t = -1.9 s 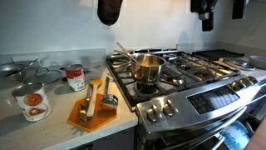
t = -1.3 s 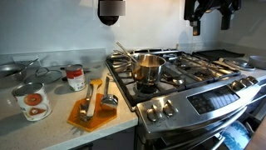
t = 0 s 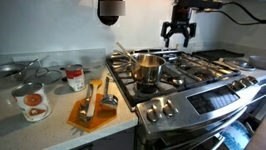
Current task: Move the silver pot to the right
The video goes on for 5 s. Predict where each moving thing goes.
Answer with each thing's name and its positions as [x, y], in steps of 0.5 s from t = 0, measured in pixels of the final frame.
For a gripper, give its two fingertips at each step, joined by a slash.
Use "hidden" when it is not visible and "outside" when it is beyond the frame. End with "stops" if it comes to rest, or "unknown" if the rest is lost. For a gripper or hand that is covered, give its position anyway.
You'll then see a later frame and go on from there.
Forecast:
silver pot: [148, 69] [148, 69] [148, 69] [148, 69] [147, 69] [146, 68] [152, 66] [166, 63] [181, 60] [195, 56] [200, 53]
metal spoon: [129, 55] [129, 55] [129, 55] [129, 55] [129, 54] [129, 53] [134, 53] [151, 48] [169, 44] [187, 42] [198, 42]
gripper: [185, 47]/[168, 47] [183, 47]/[166, 47] [176, 50]/[161, 51] [169, 56]/[156, 56] [161, 61]/[156, 61] [158, 61]/[157, 61] [164, 58]/[163, 58] [179, 59]/[178, 58] [199, 56]/[198, 56] [213, 54]/[211, 53] [216, 52]/[215, 51]

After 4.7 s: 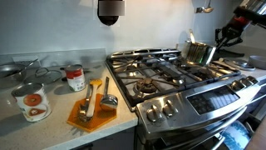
silver pot: [198, 53] [201, 53] [202, 55] [204, 59] [206, 58] [207, 55] [208, 55] [207, 57] [206, 58] [205, 59] [199, 59]
metal spoon: [193, 41] [200, 43] [202, 45] [205, 49] [208, 50] [210, 49] [211, 49] [210, 50] [209, 50] [208, 50] [202, 49]
gripper: [215, 52]/[214, 51] [217, 53]/[216, 53] [217, 55]/[216, 54] [218, 60]/[217, 59] [221, 59]/[219, 58] [223, 57]/[222, 56] [224, 57]/[223, 56] [223, 56]/[221, 56] [222, 57]/[220, 57] [221, 57]/[220, 57] [213, 57]/[212, 57]

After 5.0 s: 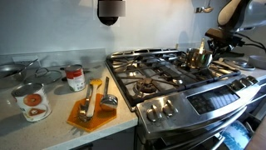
silver pot: [199, 59] [199, 58] [199, 56] [199, 56] [205, 55] [206, 56] [207, 58] [209, 58] stops
metal spoon: [202, 49] [201, 49] [200, 48] [201, 48] [206, 49] [208, 49] [209, 50] stops
gripper: [213, 57]/[212, 57] [212, 56]/[211, 56] [213, 56]/[212, 55] [213, 55]/[212, 54] [220, 54]/[219, 53] [221, 54]/[220, 54] [222, 56]/[221, 55] [223, 56]/[221, 56] [225, 56]/[217, 52] [227, 52]/[211, 48] [237, 48]/[219, 46]

